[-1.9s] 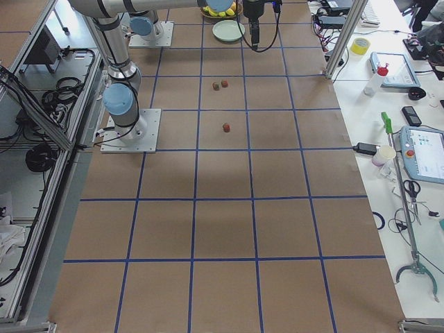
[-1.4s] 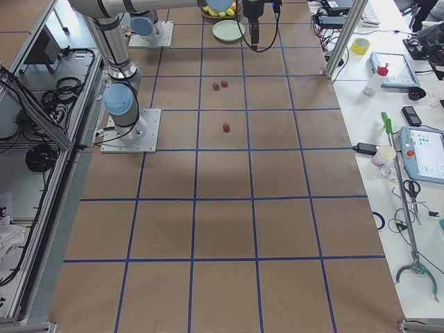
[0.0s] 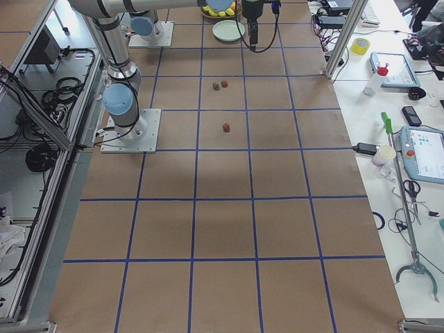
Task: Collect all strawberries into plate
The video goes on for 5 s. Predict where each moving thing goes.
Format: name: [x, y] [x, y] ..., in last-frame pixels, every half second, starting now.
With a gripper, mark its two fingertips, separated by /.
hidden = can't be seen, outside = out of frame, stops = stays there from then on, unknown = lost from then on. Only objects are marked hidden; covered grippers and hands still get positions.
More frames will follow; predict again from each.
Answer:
red strawberry: [225, 84] [225, 84] [225, 84] [225, 84] [225, 84] [225, 84] [225, 81] [227, 67] [228, 61] [227, 62] hidden
robot's right gripper: [251, 36]/[253, 50] [250, 38]/[252, 52] [246, 44]/[247, 56] [234, 63]/[234, 74] [226, 75]/[226, 85] [223, 79]/[223, 86] [224, 80]/[224, 84] [228, 64]/[227, 68] [227, 56]/[226, 60] [226, 51]/[225, 63] [226, 64]/[225, 76]

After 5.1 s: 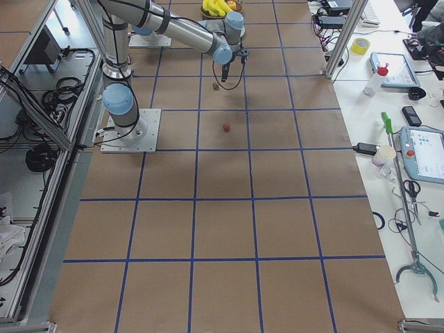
dark brownish strawberry: [216, 86] [216, 86] [216, 86] [219, 84] [224, 79] [227, 76] [229, 73] [230, 70] [231, 68] [230, 66] [230, 64]
robot's left gripper: outside [236, 8]/[238, 15] [230, 36]/[232, 44] [227, 51]/[230, 60] [228, 54]/[230, 63] [226, 60]/[228, 66] [226, 61]/[227, 66] [228, 61]/[229, 64] [240, 40]/[241, 43] [245, 22]/[245, 25] [239, 19]/[239, 22]
robot's right gripper: [224, 70]/[223, 81] [217, 81]/[216, 92] [216, 85]/[215, 91] [220, 83]/[219, 88] [224, 79]/[223, 83] [226, 75]/[225, 80] [230, 70]/[229, 75] [231, 67]/[230, 72] [232, 64]/[230, 69] [231, 59]/[230, 64] [229, 59]/[227, 65]

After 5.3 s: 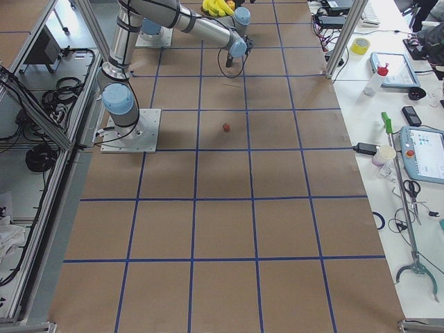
red strawberry: [226, 128] [226, 128] [226, 128] [226, 128] [226, 128] [226, 128] [227, 126] [231, 115] [233, 103] [234, 90] [234, 81]
robot's left gripper: [234, 22]/[235, 25] [228, 27]/[228, 30] [232, 21]/[233, 28] [237, 28]/[240, 36] [231, 44]/[237, 53] [227, 58]/[235, 67] [227, 58]/[234, 68] [227, 60]/[233, 68] stops
robot's right gripper: [230, 56]/[227, 66] [238, 56]/[237, 67] [247, 75]/[246, 87] [236, 108]/[235, 120] [230, 116]/[229, 128] [226, 119]/[225, 129] [225, 123]/[225, 128] [230, 116]/[229, 121] [235, 90]/[233, 94] [235, 80]/[233, 85] [235, 79]/[233, 83]

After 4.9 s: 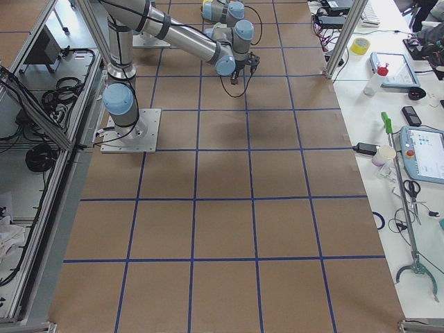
red strawberry: [234, 81] [234, 81] [233, 78] [229, 72] [226, 65] stops
robot's left gripper: [228, 61]/[231, 66] [228, 61]/[231, 65] [234, 46]/[237, 50] [235, 29]/[236, 33] [231, 26]/[231, 29] [230, 24]/[230, 30] [235, 19]/[234, 28] [239, 32]/[236, 40] [237, 51]/[232, 58] [231, 57]/[225, 64] [228, 58]/[222, 66]
robot's right gripper: [235, 79]/[233, 84] [235, 78]/[234, 83] [235, 77]/[234, 82] [232, 66]/[231, 71] [225, 59]/[224, 63] [226, 53]/[223, 64] [231, 49]/[228, 61] [236, 39]/[233, 51] [243, 27]/[241, 41] [249, 28]/[249, 42] [249, 29]/[249, 42]

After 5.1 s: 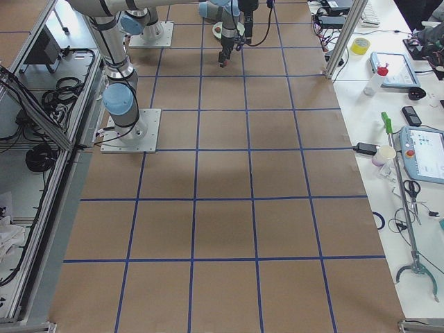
red strawberry: [224, 62] [224, 62] [224, 62] [227, 58] [232, 50] [235, 42] [235, 34] [235, 26] [233, 24] [230, 28] [227, 29]
robot's left gripper: [227, 59]/[222, 67] [227, 60]/[221, 67] [226, 60]/[222, 67] [225, 62]/[222, 66] [227, 59]/[225, 62] [237, 39]/[236, 42] [239, 24]/[239, 28] [237, 23]/[236, 26] [233, 25]/[233, 28] [229, 28]/[229, 31] [231, 21]/[231, 29]

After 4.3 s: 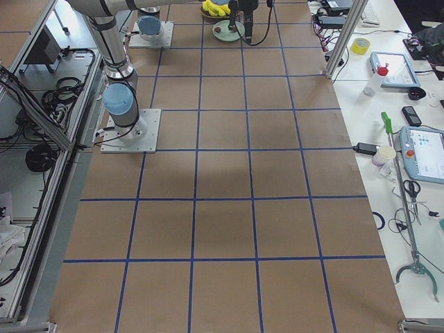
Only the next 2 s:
robot's left gripper: [229, 27]/[229, 30] [229, 24]/[229, 31] [234, 12]/[235, 20] outside/[240, 1] outside

